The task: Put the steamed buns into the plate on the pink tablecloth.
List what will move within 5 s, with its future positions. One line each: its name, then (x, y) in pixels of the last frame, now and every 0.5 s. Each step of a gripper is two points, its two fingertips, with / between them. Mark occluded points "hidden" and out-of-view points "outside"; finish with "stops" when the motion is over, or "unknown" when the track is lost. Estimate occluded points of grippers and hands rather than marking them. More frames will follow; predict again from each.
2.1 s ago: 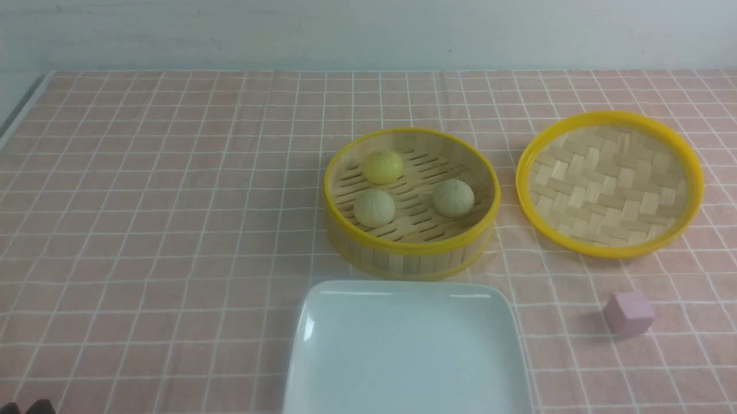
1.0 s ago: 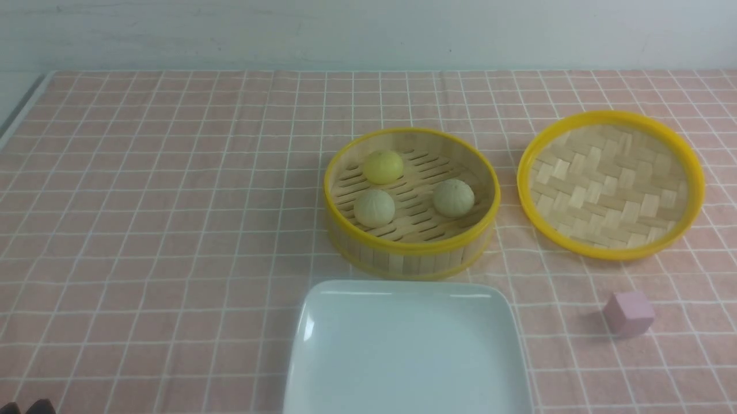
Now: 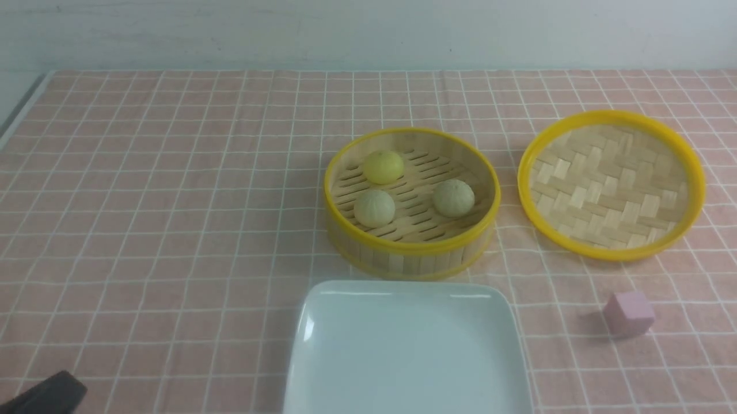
white steamed bun: (454, 198) (454, 198) (454, 198) (460, 193) (484, 206) (479, 336) stops
white steamed bun: (374, 208) (374, 208) (374, 208) (374, 208) (374, 208) (374, 208) (374, 208) (374, 208) (372, 204) (364, 210) (360, 301)
robot's left gripper: (67, 396)/(72, 389) outside outside outside (100, 392)/(112, 386) (99, 340)/(113, 333) (102, 296)/(131, 280) (357, 250)/(358, 250) (366, 186)/(391, 185) (372, 138)/(374, 138) (377, 288)/(380, 289)
robot's right gripper: outside (656, 401)/(657, 401) (465, 256)/(478, 254) (450, 191)/(473, 185) (506, 146)/(508, 145) (465, 329)/(471, 327) (478, 298)/(507, 284) (688, 371)/(689, 371) (707, 388)/(709, 386) stops

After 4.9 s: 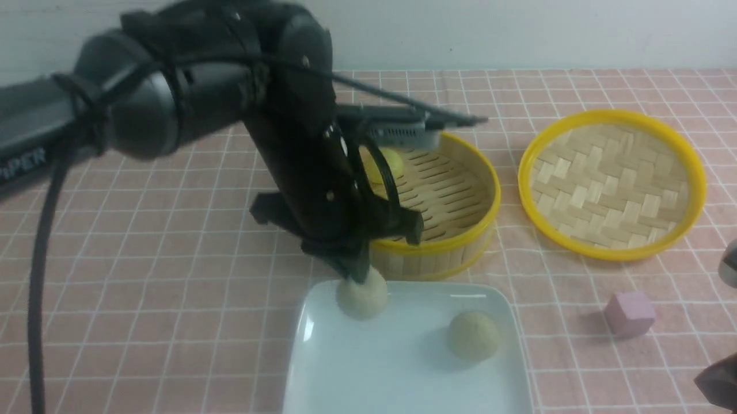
white steamed bun: (362, 294) (352, 327) stops
yellow steamed bun: (383, 167) (383, 167) (383, 167) (383, 167) (389, 156) (389, 205) (404, 394) (394, 398) stops
robot's left gripper: (364, 262)/(367, 262) (362, 304)/(382, 304) (389, 177)/(392, 176) (382, 147)/(404, 145) (399, 143)/(401, 143) (397, 187)/(399, 187) (422, 384)/(424, 385) (399, 358)/(434, 372) (391, 350)/(430, 366) (397, 347)/(429, 360) (419, 326)/(419, 326)
robot's right gripper: (705, 389)/(708, 386) (703, 390)/(708, 385) (703, 391)/(709, 385) (701, 393)/(709, 385) (702, 396)/(712, 387) (705, 404)/(717, 393) (695, 396)/(708, 384) outside outside outside outside

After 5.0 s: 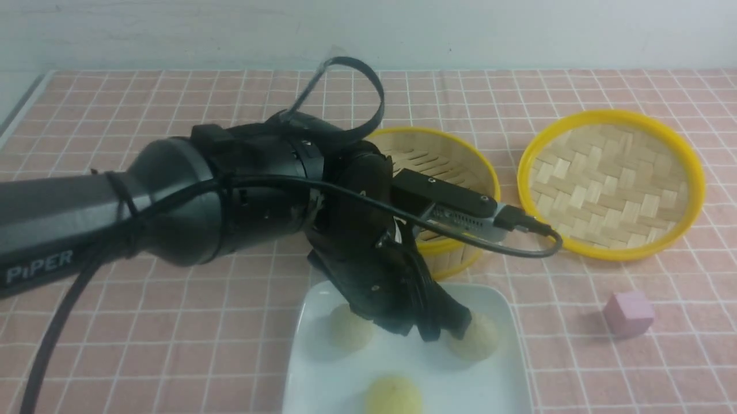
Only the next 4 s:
robot's left gripper: (419, 326)/(419, 326) (384, 283)/(384, 283) (294, 365)/(294, 365) (276, 386)/(277, 386) (165, 390)/(167, 391) outside stops

